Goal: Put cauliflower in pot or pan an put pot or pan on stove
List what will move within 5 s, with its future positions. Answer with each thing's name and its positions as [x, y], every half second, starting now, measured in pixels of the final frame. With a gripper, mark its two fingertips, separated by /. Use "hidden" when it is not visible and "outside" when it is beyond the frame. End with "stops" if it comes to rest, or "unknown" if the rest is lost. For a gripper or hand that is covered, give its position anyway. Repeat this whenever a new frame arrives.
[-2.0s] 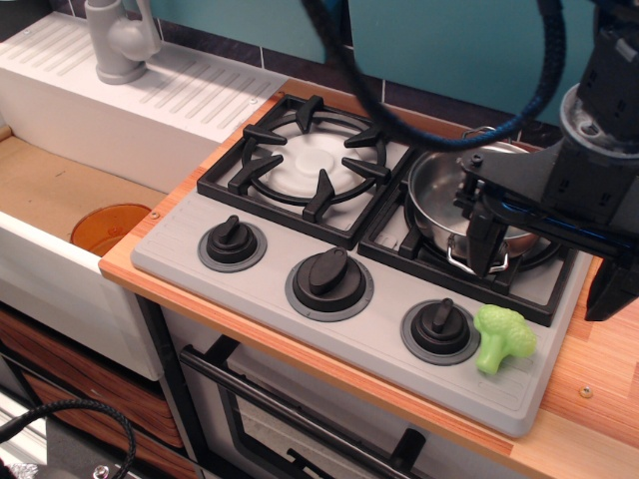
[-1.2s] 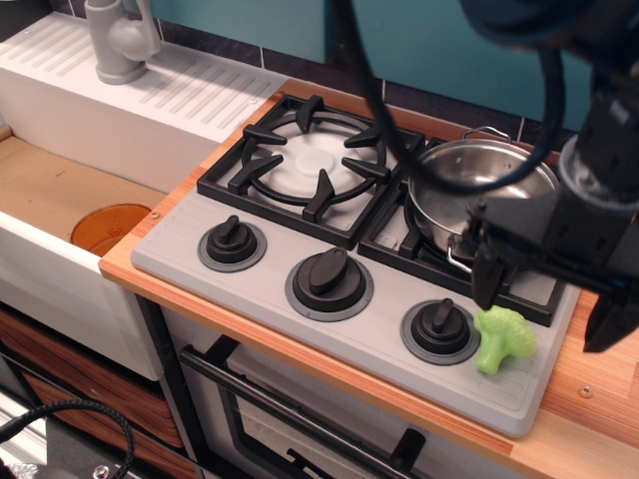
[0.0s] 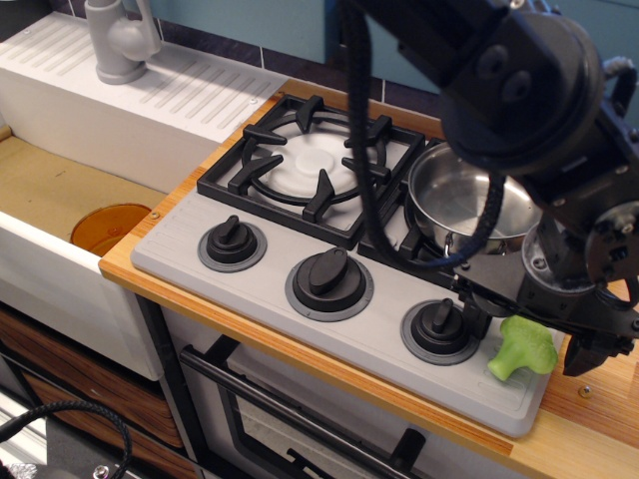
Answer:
green toy cauliflower: [523, 348] [531, 346] [581, 271] [614, 203] [580, 161] [573, 156] [540, 152] [517, 194] [511, 205] stops
black robot gripper: [475, 337]/[571, 374] [504, 339]/[564, 363] [551, 270]/[606, 293] [582, 207]/[635, 229] [549, 167]/[612, 187] [545, 162]/[606, 180] [515, 157]/[570, 175] [486, 182]/[567, 204] [470, 156]/[556, 180] [457, 117]/[543, 142] [455, 104]/[541, 130]

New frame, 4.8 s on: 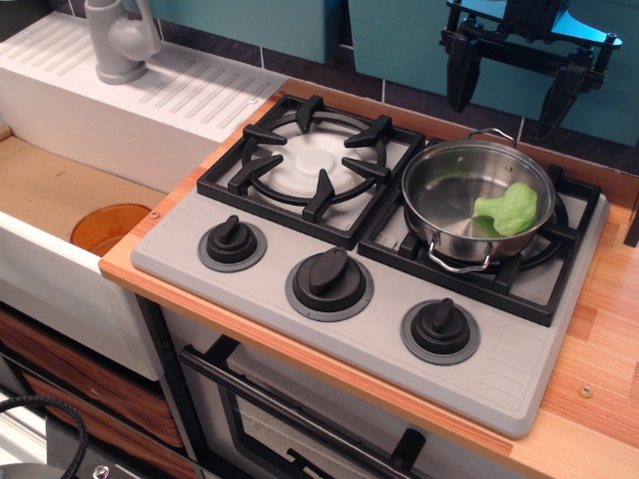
green toy cauliflower: [508, 210] [508, 210] [508, 210] [508, 210] [508, 210] [515, 208] [525, 207] [507, 183] [467, 144] [427, 105] [377, 108]
steel pot with two handles: [478, 201] [478, 201] [478, 201] [478, 201] [478, 201] [485, 200] [496, 199] [479, 175] [438, 131] [398, 88] [347, 92]
black robot gripper: [457, 112]/[543, 137] [452, 92]/[537, 121] [428, 95]/[509, 127] [387, 130]/[459, 160] [371, 160]/[442, 191] [384, 180]/[435, 201] [412, 194]/[430, 200] [399, 164]/[416, 170] [364, 114]/[380, 120] [329, 64]/[345, 71] [289, 69]/[303, 75]

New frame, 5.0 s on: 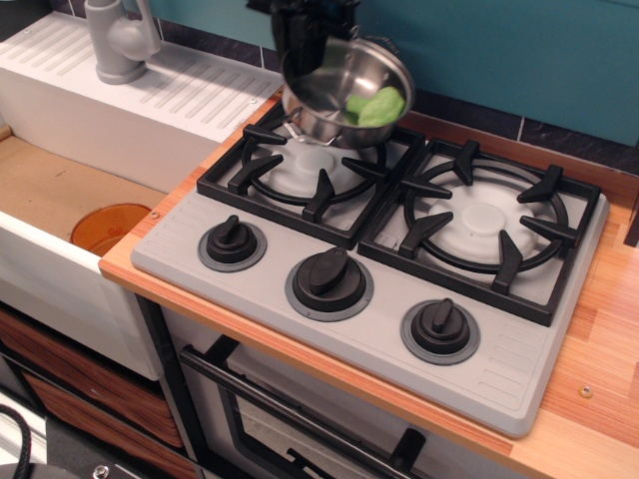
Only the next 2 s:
green toy cauliflower: [377, 108] [355, 123] [350, 126] stops
steel pot with two handles: [347, 92] [323, 114] [318, 120] stops
black robot gripper: [289, 69]/[303, 75] [264, 96]/[278, 102] [245, 103]/[289, 115] [284, 45]/[343, 61] [353, 44]/[427, 68]

